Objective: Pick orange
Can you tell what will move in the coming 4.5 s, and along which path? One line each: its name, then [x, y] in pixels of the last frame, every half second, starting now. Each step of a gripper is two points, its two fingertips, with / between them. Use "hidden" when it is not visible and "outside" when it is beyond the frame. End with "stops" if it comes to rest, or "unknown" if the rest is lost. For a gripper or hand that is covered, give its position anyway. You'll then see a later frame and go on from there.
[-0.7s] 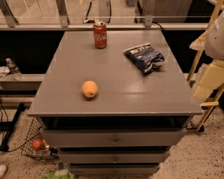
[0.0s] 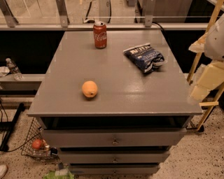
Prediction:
orange: [90, 89] [90, 89] [90, 89] [90, 89] [90, 89] [90, 89] [90, 89] [94, 84] [99, 78] [102, 74]
robot gripper: [190, 102]/[189, 49] [154, 92]/[155, 44] [126, 91]/[125, 46] [102, 95]/[98, 51] [92, 100]/[86, 58] [90, 104]/[84, 66] [90, 106]/[86, 74] [94, 98]/[91, 72] [97, 90]/[96, 70] [99, 85]/[99, 68]

